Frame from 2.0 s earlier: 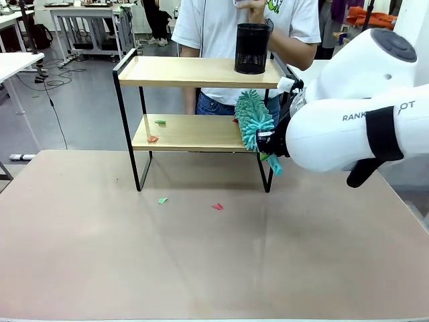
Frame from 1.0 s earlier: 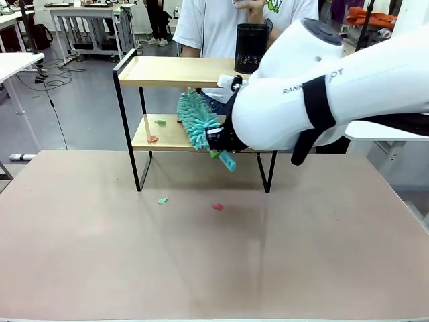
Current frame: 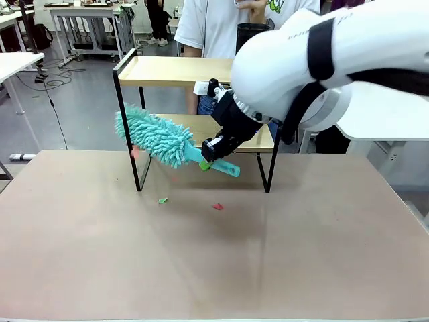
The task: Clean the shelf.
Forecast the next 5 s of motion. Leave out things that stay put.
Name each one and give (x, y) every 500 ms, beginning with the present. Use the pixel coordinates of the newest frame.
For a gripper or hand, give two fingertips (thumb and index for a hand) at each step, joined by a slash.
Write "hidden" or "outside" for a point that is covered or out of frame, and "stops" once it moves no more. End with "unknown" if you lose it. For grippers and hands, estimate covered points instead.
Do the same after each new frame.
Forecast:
teal microfiber duster: (169, 142) (182, 147) (202, 157) (222, 160) (247, 158) (361, 169) (404, 175) (423, 180) (427, 181) (414, 146) (373, 164)
white box-shaped device: (245, 1) (244, 1) (244, 1) (244, 1) (244, 1) (242, 8) (237, 53) (231, 107) (233, 118) stops
orange paper scrap: (135, 152) (143, 197) stops
salmon pink paper scrap: (174, 178) (172, 195) stops
hand on the right: (244, 1)/(237, 6) (244, 1)/(236, 6) (244, 1)/(236, 5) (244, 1)/(237, 5) (244, 1)/(236, 6) (242, 3)/(234, 13) (235, 43)/(237, 54) (226, 93)/(241, 104) (227, 94)/(246, 101) outside outside
robot's left gripper: outside outside outside outside outside outside outside outside outside outside (42, 183)/(50, 206)
robot's right gripper: (206, 167)/(203, 168) (224, 171)/(221, 172) (245, 183)/(243, 184) (279, 185)/(277, 186) (293, 190)/(292, 190) outside outside outside outside outside outside

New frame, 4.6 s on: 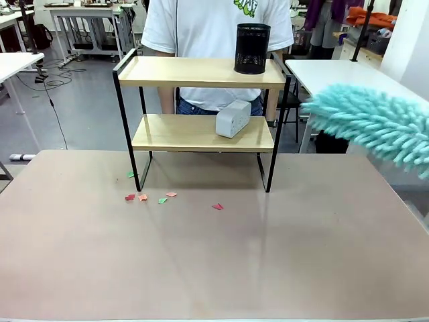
teal microfiber duster: (410, 137) (363, 171) (316, 204) (272, 230) (250, 220) (243, 215) (241, 216) (236, 218) (232, 221) (161, 160) (42, 35)
robot's left gripper: outside (43, 183)/(51, 206) (68, 179)/(74, 203) (137, 192)/(136, 217) (155, 196)/(158, 224) (143, 205)/(157, 235) (142, 224)/(151, 244) (147, 235)/(150, 240) (142, 237)/(145, 242) (67, 199)/(75, 203) outside
robot's right gripper: outside outside outside (381, 242)/(384, 239) (359, 235)/(362, 231) (350, 228)/(353, 225) (349, 229)/(352, 226) (349, 230)/(352, 226) (348, 231)/(357, 220) (376, 223)/(402, 198) (408, 225)/outside

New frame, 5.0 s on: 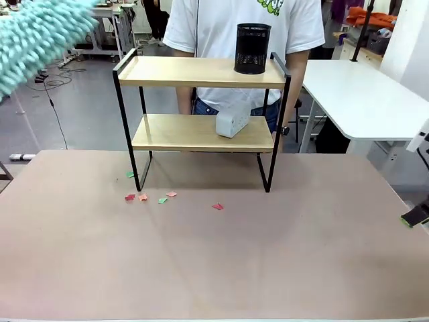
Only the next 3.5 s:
teal microfiber duster: (42, 35) (62, 76) (79, 108) (80, 106) (82, 101) (98, 57) (146, 36) (177, 38)
hand on the left: outside outside (97, 84)/(107, 101) (102, 81)/(111, 94) (105, 77)/(112, 90) (119, 67)/(122, 77) (157, 70)/(163, 79) (185, 75)/(195, 84)
robot's left gripper: outside (52, 97)/(53, 102) (76, 119)/(76, 124) (78, 115)/(79, 121) (72, 103)/(75, 130) (60, 88)/(69, 121) (67, 102)/(81, 141) (102, 135)/(107, 171)
robot's right gripper: (408, 225)/outside (405, 228)/outside (405, 229)/outside (405, 229)/outside (405, 229)/outside (404, 229)/outside (372, 199)/(396, 163) (327, 158)/(338, 121)

